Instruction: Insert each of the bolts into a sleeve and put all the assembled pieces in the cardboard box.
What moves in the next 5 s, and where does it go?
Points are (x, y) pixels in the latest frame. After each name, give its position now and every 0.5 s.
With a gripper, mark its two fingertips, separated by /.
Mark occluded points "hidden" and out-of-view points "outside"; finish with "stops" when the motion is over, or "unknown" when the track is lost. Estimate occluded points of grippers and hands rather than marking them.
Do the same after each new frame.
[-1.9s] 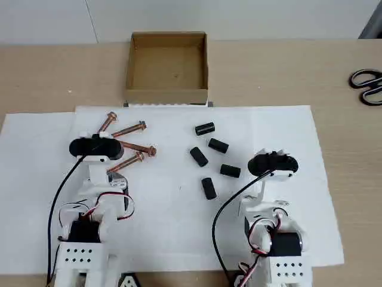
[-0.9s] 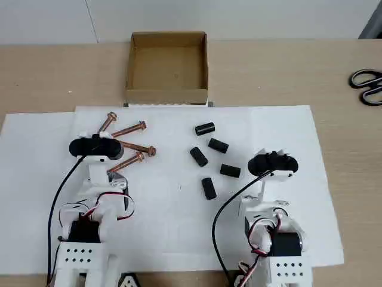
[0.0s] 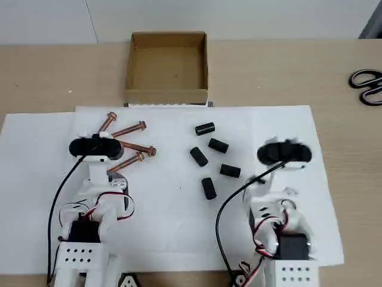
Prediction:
left gripper: (106, 169)/(112, 170) (107, 166)/(113, 167) (108, 163)/(114, 164) (108, 159)/(114, 160) (105, 156)/(112, 160) (108, 171)/(117, 185) (108, 175)/(118, 190) (108, 178)/(119, 196) (109, 181)/(120, 201) stops
right gripper: (257, 179)/(263, 179) (259, 176)/(266, 175) (262, 172)/(269, 171) (263, 171)/(270, 168) (253, 178)/(263, 170) (233, 179)/(243, 164) (231, 178)/(240, 163) (229, 178)/(237, 162) (227, 177)/(234, 162) (228, 176)/(233, 164) (230, 174)/(235, 165)

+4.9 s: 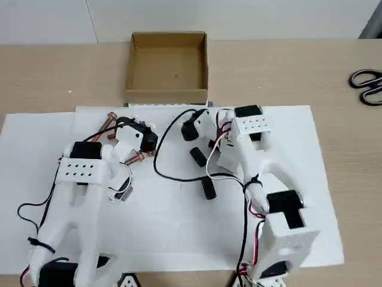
black sleeve: hidden (241, 176) (282, 174) (293, 184) (293, 192) (290, 198) (287, 198) (283, 197) (283, 197) (273, 180) (262, 166)
copper bolt: (125, 163) (125, 163) (125, 163) (125, 163) (125, 163) (125, 163) hidden hidden hidden hidden (106, 134)
left gripper: (109, 181)/(121, 200) (109, 181)/(121, 200) (100, 158)/(110, 173) (108, 154)/(119, 170) (112, 154)/(123, 171) (116, 153)/(126, 168) (119, 154)/(128, 168) (122, 156)/(130, 167) (126, 159)/(130, 166) (115, 145)/(122, 150) (103, 127)/(113, 130)
right gripper: (228, 173)/(233, 164) (237, 179)/(242, 170) (278, 177)/(285, 170) (290, 187)/(297, 180) (290, 194)/(297, 188) (287, 200)/(294, 194) (283, 200)/(290, 194) (279, 200)/(286, 193) (279, 200)/(286, 193) (269, 184)/(278, 179) (257, 171)/(268, 167)

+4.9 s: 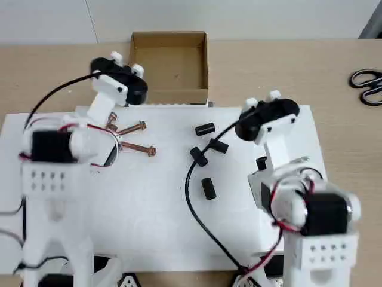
black sleeve: (263, 165) (258, 167) (220, 190) (194, 196) (180, 200) stops
copper bolt: (107, 138) (101, 118) (122, 140) (130, 158) (144, 169) (162, 178) (165, 178) (167, 184) (168, 191) (170, 195) (172, 195)
left gripper: (105, 132)/(115, 135) (95, 111)/(109, 111) (114, 132)/(127, 129) (118, 150)/(130, 144) (132, 160)/(146, 155) (152, 167)/(165, 164) (156, 166)/(169, 163) (158, 172)/(171, 170) (160, 181)/(173, 180) (162, 187)/(175, 189) (161, 186)/(175, 190)
right gripper: (258, 171)/(269, 167) (252, 173)/(264, 169) (215, 196)/(226, 188) (187, 202)/(199, 193) (173, 206)/(184, 197) stops

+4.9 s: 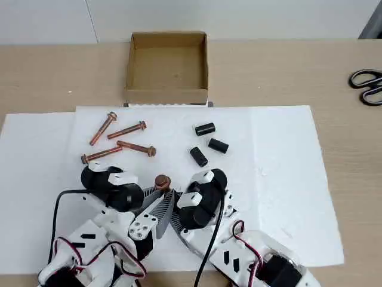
black sleeve: (178, 202) (180, 200) (188, 191) (194, 187) (215, 179) (241, 169) (220, 121) (201, 68) (191, 55) (192, 64) (199, 66)
copper bolt: (170, 195) (177, 196) (187, 188) (193, 183) (215, 175) (241, 165) (219, 118) (201, 66) (191, 55) (191, 68) (199, 72)
left gripper: (162, 187)/(174, 190) (159, 182)/(178, 192) (160, 193)/(173, 200) (133, 180)/(141, 181) (115, 175)/(122, 175) (101, 172)/(107, 173) stops
right gripper: (172, 209)/(183, 199) (173, 207)/(184, 197) (180, 193)/(193, 187) (186, 188)/(199, 183) (207, 178)/(220, 175) (232, 167)/(245, 166) (213, 123)/(225, 120) (195, 72)/(207, 68) (185, 59)/(198, 55) (185, 68)/(203, 63) (199, 92)/(215, 85)

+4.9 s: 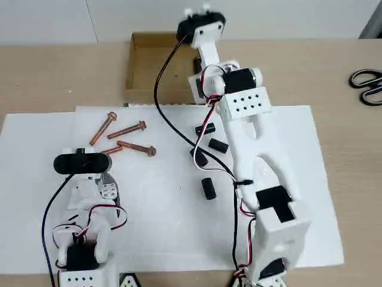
black sleeve: (218, 145) (218, 145) (218, 145) (218, 145) (220, 145) hidden hidden (265, 170) (266, 190) (267, 196) (276, 195)
left gripper: (101, 172)/(107, 173) (101, 172)/(107, 173) (101, 172)/(107, 173) (101, 172)/(107, 173) (101, 172)/(107, 173) (100, 172)/(106, 173) (101, 171)/(107, 172) (105, 159)/(111, 160) (107, 136)/(114, 141) (110, 143)/(114, 153) (121, 147)/(124, 162)
right gripper: (196, 83)/(214, 78) (207, 127)/(221, 116) (213, 146)/(223, 130) (218, 151)/(225, 136) (219, 150)/(225, 139) (223, 142)/(228, 132) (240, 146)/(245, 137) (261, 173)/(266, 164) (263, 193)/(268, 184) (264, 199)/(270, 190) (273, 198)/(279, 190)

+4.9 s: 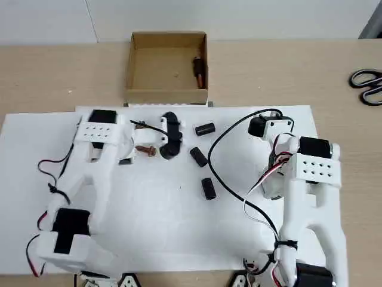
copper bolt: (137, 148) (137, 148) (137, 148) (137, 148) (139, 145) (140, 143) (140, 142) (140, 141) (130, 128) hidden hidden
left gripper: (120, 149)/(122, 164) (127, 141)/(129, 156) (135, 138)/(135, 154) (138, 143)/(136, 160) (142, 141)/(140, 158) (144, 139)/(143, 152) (145, 138)/(144, 146) (144, 137)/(143, 144) (135, 124)/(135, 131) (119, 78)/(125, 84) (110, 90)/(120, 93)
right gripper: (273, 198)/(279, 190) (273, 198)/(279, 190) (273, 198)/(279, 190) (273, 198)/(279, 190) (273, 198)/(279, 190) (273, 198)/(279, 190) (273, 198)/(279, 190) (273, 198)/(279, 190) (273, 200)/(279, 191) (279, 182)/(288, 176) (268, 173)/(279, 169)

